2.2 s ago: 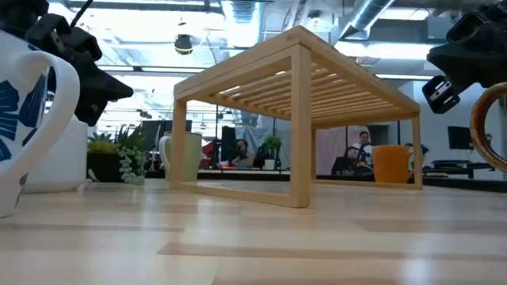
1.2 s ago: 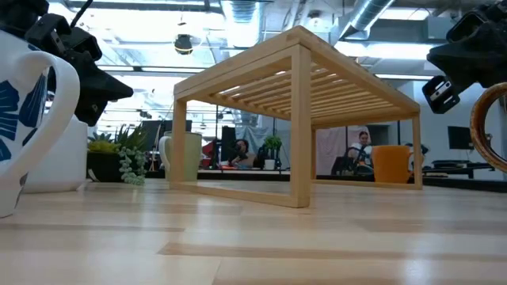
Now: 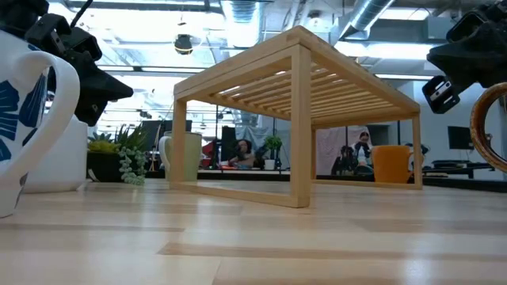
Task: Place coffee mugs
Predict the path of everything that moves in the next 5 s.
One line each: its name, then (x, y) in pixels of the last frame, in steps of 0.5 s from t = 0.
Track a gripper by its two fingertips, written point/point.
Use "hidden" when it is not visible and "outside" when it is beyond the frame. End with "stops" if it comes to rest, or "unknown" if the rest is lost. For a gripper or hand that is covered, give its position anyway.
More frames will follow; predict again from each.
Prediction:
light green mug: (182, 157) (182, 157) (182, 157) (182, 157) (182, 157) (182, 157) (182, 157) (182, 157) (176, 156) (195, 92) (204, 39)
robot's left gripper: (133, 91)/(133, 91) (133, 91)/(133, 91) (133, 91)/(133, 91) (133, 91)/(133, 91) (140, 93)/(140, 93) (154, 64)/(155, 63) (180, 102)/(187, 101) (182, 134)/(189, 134) (180, 147)/(186, 148) (194, 111)/(194, 111) (225, 19)/(225, 18)

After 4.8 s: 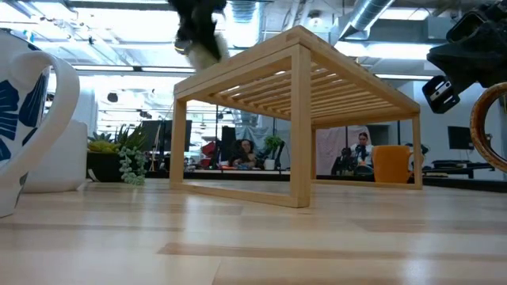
light green mug: (206, 53) (202, 19) (206, 33) (206, 37) (209, 40) (212, 42) stops
robot's left gripper: (219, 50)/(220, 50) outside (208, 22)/(208, 22) (211, 28)/(211, 28) (214, 34)/(213, 32) (215, 35)/(214, 31) (217, 37)/(215, 30) (223, 0)/outside outside outside outside
robot's right gripper: (432, 55)/(428, 59) (432, 55)/(428, 59) (432, 55)/(428, 59) (432, 55)/(428, 59) (432, 55)/(428, 59) (432, 55)/(428, 59) (432, 55)/(428, 59) (432, 55)/(428, 59) (432, 55)/(428, 59) (432, 55)/(428, 59) outside

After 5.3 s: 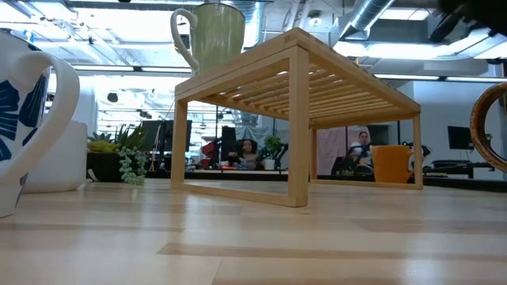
orange faceted mug: (393, 165) (393, 165) (393, 165) (393, 165) (393, 165) (391, 165) (388, 149) (387, 125) (365, 78) (327, 17) (299, 0)
robot's right gripper: outside (393, 48)/(395, 49) (401, 109)/(413, 111) (395, 122)/(410, 125) (396, 147)/(410, 149) (401, 150)/(406, 150) (403, 143)/(405, 143) (401, 109)/(402, 109) (379, 69)/(380, 70) (344, 11)/(345, 13) outside

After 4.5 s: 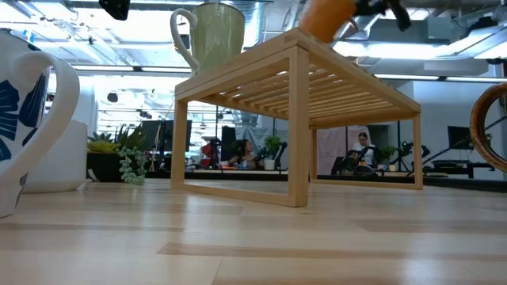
orange faceted mug: (327, 17) (299, 0) (283, 0) (278, 13) (276, 17) (273, 20) stops
robot's right gripper: (344, 11)/(345, 13) outside outside outside/(293, 1) (288, 9)/(289, 11) (283, 4)/(286, 9) outside/(292, 4) outside/(357, 6) (409, 13)/(414, 21) outside outside

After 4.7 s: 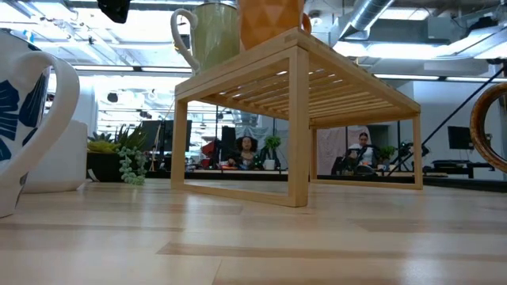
dark mug with brown handle: (501, 128) (501, 128) (501, 128) (501, 128) (500, 112) (499, 95) (435, 63) (371, 32) (317, 13) (308, 36) (299, 52)
robot's right gripper: outside outside outside outside outside outside outside outside (331, 16)/(333, 17) (317, 44)/(319, 45) (304, 57)/(306, 58)

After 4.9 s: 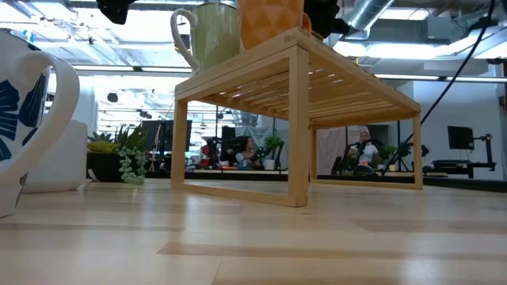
robot's right gripper: (305, 56)/(307, 57) (297, 57)/(303, 60) (294, 56)/(300, 59) (285, 48)/(291, 52) (285, 48)/(291, 52) (286, 47)/(291, 50) (313, 6)/(318, 11) (380, 31)/(385, 33) (391, 42)/(396, 46) (391, 42)/(394, 49) outside

